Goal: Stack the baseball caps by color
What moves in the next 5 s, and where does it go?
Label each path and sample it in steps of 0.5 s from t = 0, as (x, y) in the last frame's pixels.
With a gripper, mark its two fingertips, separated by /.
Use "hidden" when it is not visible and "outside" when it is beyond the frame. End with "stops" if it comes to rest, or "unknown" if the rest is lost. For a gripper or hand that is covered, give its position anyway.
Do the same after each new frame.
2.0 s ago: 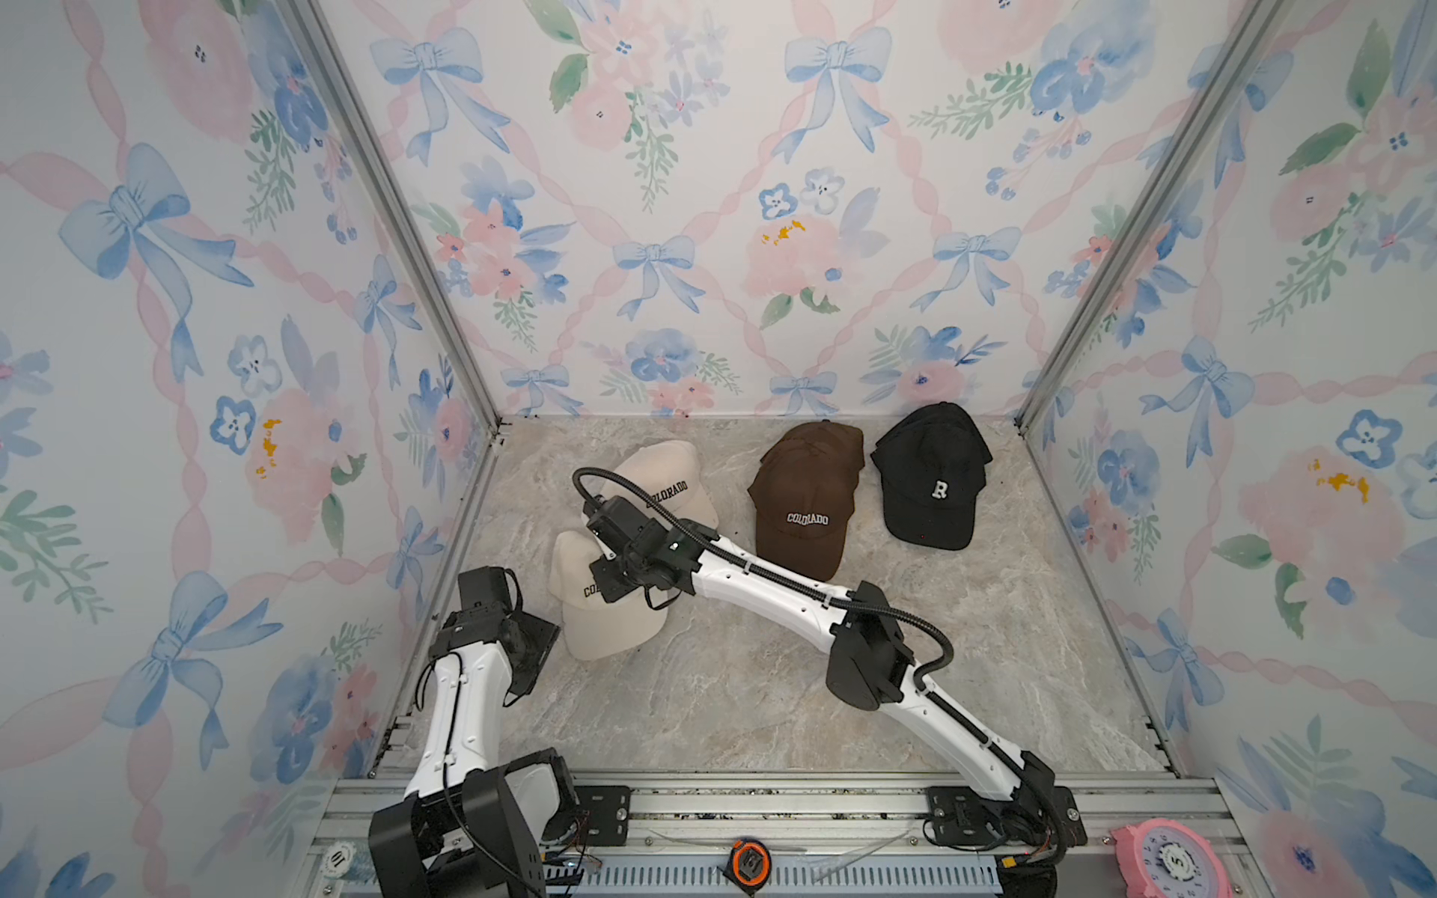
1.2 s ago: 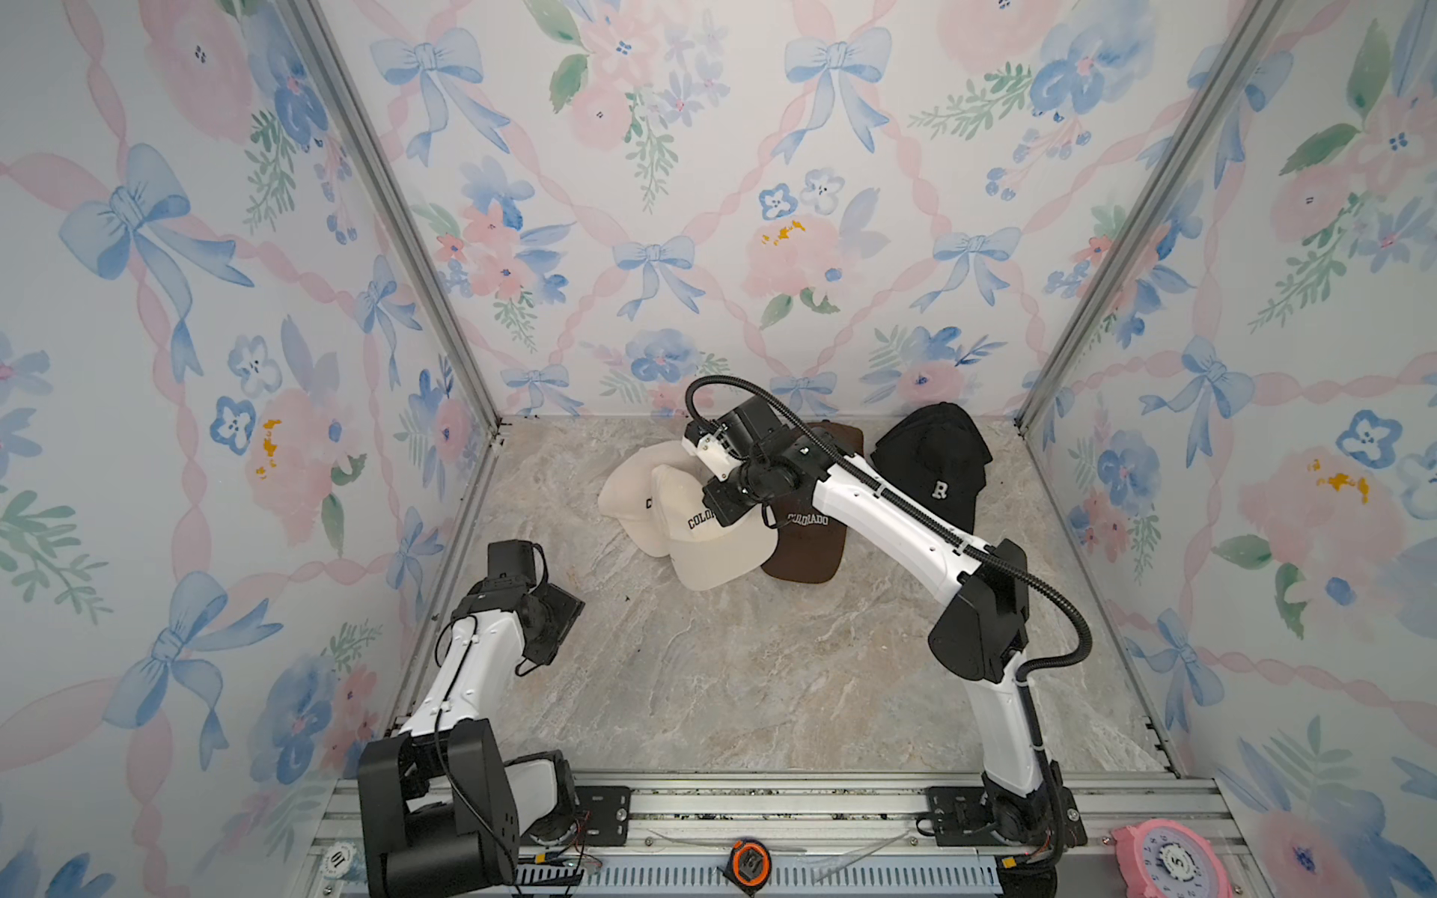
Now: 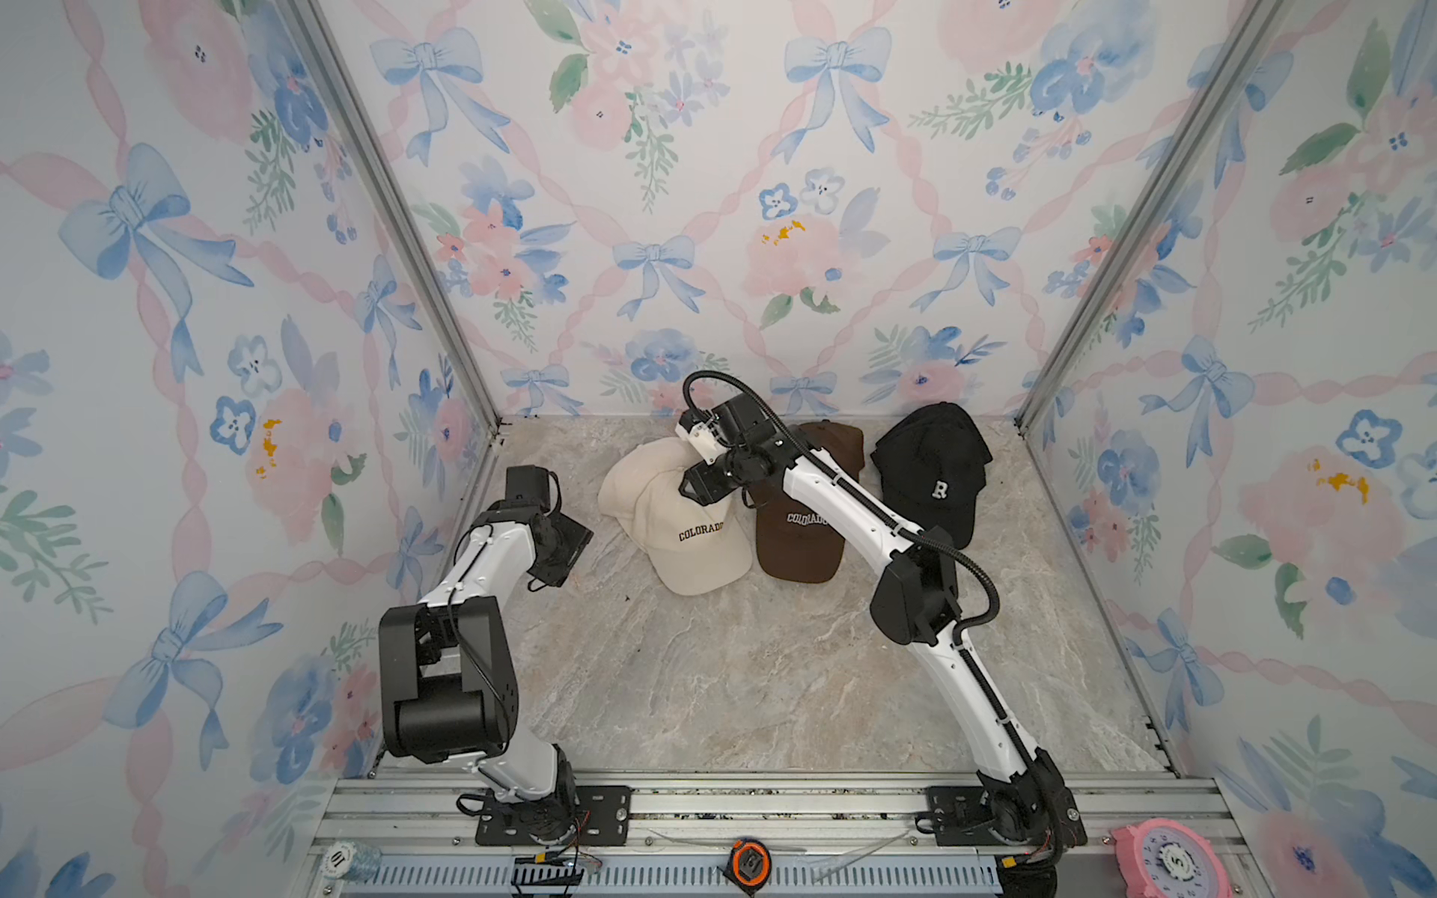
cream Colorado cap: (696, 530) (696, 530) (696, 530) (696, 529) (691, 524) (677, 513) (674, 510) stops
robot's left gripper: (569, 570)/(585, 542) (572, 569)/(589, 543) (571, 568)/(587, 543) (572, 568)/(591, 540) (575, 564)/(597, 534) (575, 549)/(597, 520) (575, 548)/(596, 519) (582, 531)/(604, 504) (580, 534)/(602, 506) (563, 548)/(584, 519) (552, 554)/(572, 523)
robot's right gripper: (681, 491)/(702, 478) (696, 504)/(717, 498) (688, 498)/(708, 495) (686, 510)/(696, 509) (680, 500)/(682, 499) (665, 486)/(667, 485) (663, 492)/(689, 474) (694, 505)/(721, 492) (699, 507)/(725, 497) (681, 533)/(707, 524) (669, 540)/(695, 531)

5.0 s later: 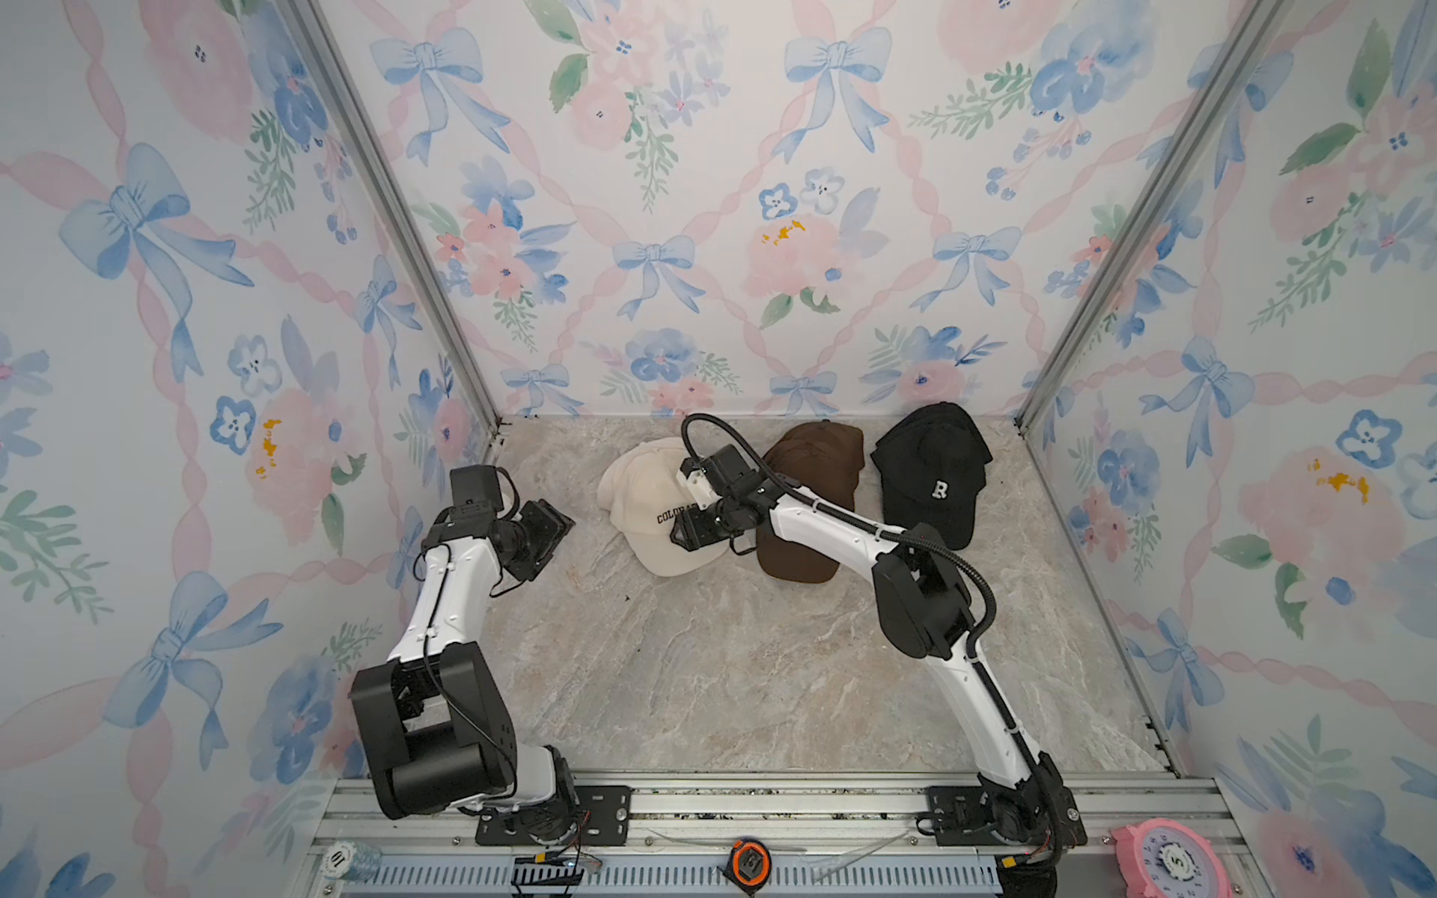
robot's left gripper: (552, 553)/(573, 523) (550, 558)/(570, 527) (546, 561)/(572, 523) (539, 562)/(574, 520) (551, 541)/(601, 516) (536, 549)/(596, 539) (536, 552)/(596, 548) (545, 552)/(601, 549) stops
robot's right gripper: (670, 540)/(696, 531) (650, 543)/(677, 536) (640, 544)/(667, 538) (663, 485)/(704, 470) (800, 522)/(849, 508) (900, 564)/(959, 558) (930, 563)/(989, 564) (943, 553)/(1001, 560) (927, 549)/(980, 553) stops

